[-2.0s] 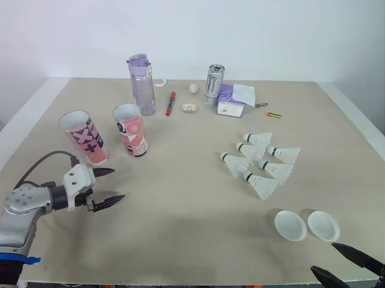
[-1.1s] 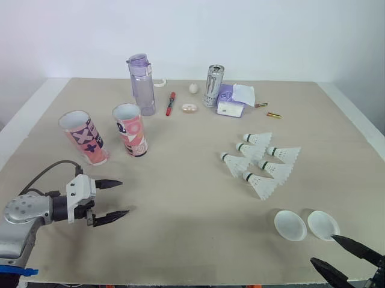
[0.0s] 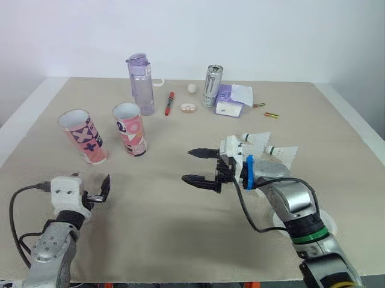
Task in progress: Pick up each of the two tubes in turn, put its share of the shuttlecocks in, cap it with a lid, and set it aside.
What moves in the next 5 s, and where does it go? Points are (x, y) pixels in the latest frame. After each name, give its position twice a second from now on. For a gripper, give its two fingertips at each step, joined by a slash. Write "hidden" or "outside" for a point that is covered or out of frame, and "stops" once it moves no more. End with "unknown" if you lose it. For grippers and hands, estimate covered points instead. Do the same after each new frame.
pink tube with purple X pattern: (82, 138) (82, 138) (82, 137) (83, 135) (89, 131) (81, 133) (96, 150) (125, 161) (155, 173) (179, 176) (191, 173)
white shuttlecock with green band: (259, 184) (259, 184) (259, 184) (259, 184) (259, 184) (259, 184) (260, 184) (261, 183) (262, 183) (265, 183) (269, 184)
white shuttlecock with green band: hidden (275, 169) hidden hidden hidden hidden (276, 169) (277, 169) (278, 170) (282, 170) (286, 171)
round white plastic lid: (288, 224) (288, 224) (288, 224) (288, 224) (288, 224) (288, 224) (290, 224) (291, 224) (291, 224) (295, 224) (300, 225)
left gripper: (76, 173)/(109, 174) (65, 164)/(97, 163) (71, 155)/(102, 156) (78, 145)/(108, 149) (86, 138)/(114, 145) (78, 140)/(106, 146) (88, 158)/(114, 170) (114, 167)/(131, 182) (140, 175)/(149, 193) (161, 178)/(166, 197) (172, 175)/(178, 194)
right gripper: (182, 178)/(188, 152) (177, 173)/(182, 147) (177, 167)/(185, 143) (178, 165)/(186, 141) (178, 166)/(186, 142) (179, 169)/(188, 144) (183, 184)/(189, 154) (200, 187)/(210, 159) (217, 189)/(231, 164) (233, 192)/(250, 171) (254, 198)/(273, 182)

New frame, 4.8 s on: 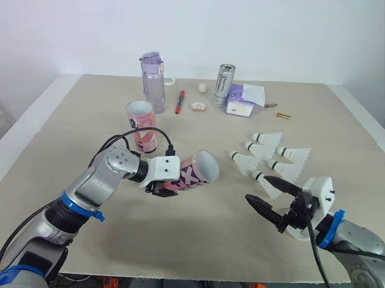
pink tube with purple X pattern: (191, 172) (191, 173) (194, 172) (194, 172) (195, 172) (200, 169) (198, 167) stops
white shuttlecock with green band: (269, 184) (269, 184) (270, 184) (271, 184) (271, 183) (241, 144) (232, 150) (216, 157) (203, 162) stops
left gripper: (172, 175)/(178, 194) (172, 175)/(178, 193) (176, 174)/(182, 193) (176, 174)/(183, 193) (176, 174)/(183, 193) (182, 173)/(189, 192) (180, 172)/(186, 191) (179, 170)/(184, 189) stops
right gripper: (245, 196)/(263, 176) (266, 202)/(287, 190) (256, 193)/(277, 187) (251, 185)/(271, 187) (262, 188)/(265, 186) (235, 157)/(239, 154) (230, 161)/(236, 157) (231, 163)/(246, 156) (232, 164)/(252, 155) (232, 159)/(243, 156) (232, 157)/(238, 156)

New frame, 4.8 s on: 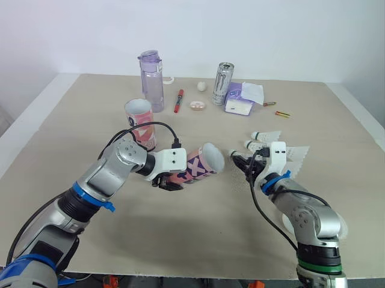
white shuttlecock with green band: (244, 160) (240, 155) (237, 150) (231, 148) (221, 153) (210, 157) stops
white shuttlecock with green band: (285, 169) hidden hidden hidden hidden (285, 168) (285, 168) (285, 168) (289, 155) (285, 132) (232, 146)
right gripper: (232, 157)/(238, 156) (231, 157)/(238, 155) (230, 158)/(237, 154) (238, 160)/(248, 156) (260, 165)/(276, 160) (281, 169)/(304, 165) (273, 173)/(296, 171) (269, 172)/(284, 172) (277, 160)/(283, 158) (276, 143)/(281, 139) (231, 158)/(236, 150)

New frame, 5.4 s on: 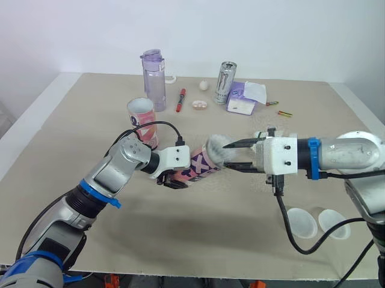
pink tube with purple X pattern: (202, 163) (202, 163) (201, 163) (199, 162) (198, 162) (199, 162) (203, 161) (202, 161) (212, 171) (209, 180) (209, 182)
white shuttlecock with green band: (215, 152) (213, 154) (212, 155) hidden hidden hidden (211, 155) (210, 155) (215, 162) (211, 170) (211, 174)
round white plastic lid: (301, 223) (301, 222) (299, 221) (296, 220) (293, 218) (295, 219) (300, 223) stops
left gripper: (183, 167)/(189, 187) (183, 167)/(189, 186) (182, 166)/(188, 186) (181, 166)/(187, 185) (180, 165)/(186, 184) (182, 165)/(187, 184) (185, 165)/(191, 184) (185, 165)/(191, 184) (213, 176)/(215, 200) (213, 183)/(215, 207) (212, 185)/(214, 209)
right gripper: (224, 164)/(223, 147) (225, 158)/(226, 138) (222, 154)/(224, 136) (213, 155)/(214, 143) (205, 157)/(205, 151) (205, 155)/(205, 152) (212, 152)/(211, 149) (271, 174)/(271, 171) (289, 194)/(289, 191) (304, 215)/(307, 191) (293, 216)/(295, 195)

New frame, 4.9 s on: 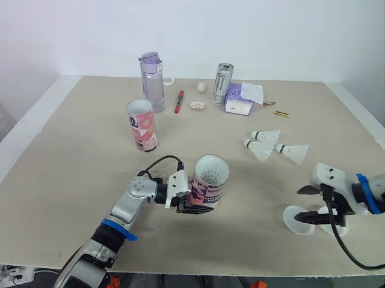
pink tube with purple X pattern: (209, 182) (209, 182) (208, 181) (205, 180) (205, 180) (205, 180) (205, 179) (205, 179) (205, 179) (204, 179) (202, 179)
round white plastic lid: (299, 221) (299, 222) (285, 218) (258, 169) (215, 159) (212, 161) (209, 164) (208, 164) (208, 164) stops
right gripper: (294, 217)/(297, 193) (291, 212)/(290, 206) (280, 207)/(281, 203) (253, 154)/(254, 150) (207, 146)/(207, 141) (205, 149)/(204, 145) (202, 153)/(201, 148) (202, 155)/(201, 150) (210, 136)/(208, 123) (201, 157)/(201, 151) (198, 164)/(198, 161)

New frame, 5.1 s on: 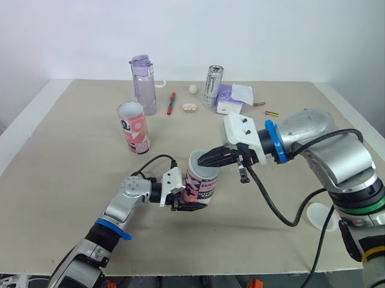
pink tube with purple X pattern: (202, 179) (197, 179) (198, 181) (199, 181) (199, 180) (199, 180) (198, 180) (194, 179) (192, 177) (220, 177) (293, 179)
round white plastic lid: (205, 164) (200, 164) (200, 166) (202, 167) (201, 167) (201, 167) (199, 167) (195, 167) (192, 167) (192, 167) hidden
left gripper: (206, 181)/(208, 205) (203, 182)/(205, 206) (203, 183)/(205, 207) (204, 183)/(206, 207) (200, 180)/(203, 207) (189, 179)/(190, 209) (177, 181)/(179, 211) (171, 183)/(173, 213) (169, 183)/(171, 214) (171, 183)/(173, 214) (177, 183)/(180, 215)
right gripper: (198, 164)/(198, 161) (189, 163)/(189, 160) (190, 166)/(190, 163) (193, 170)/(193, 166) (237, 175)/(238, 168) (225, 195)/(228, 176) (202, 207)/(208, 180) (186, 204)/(194, 178) (179, 203)/(186, 179) (206, 197)/(216, 178) (278, 190)/(291, 176)

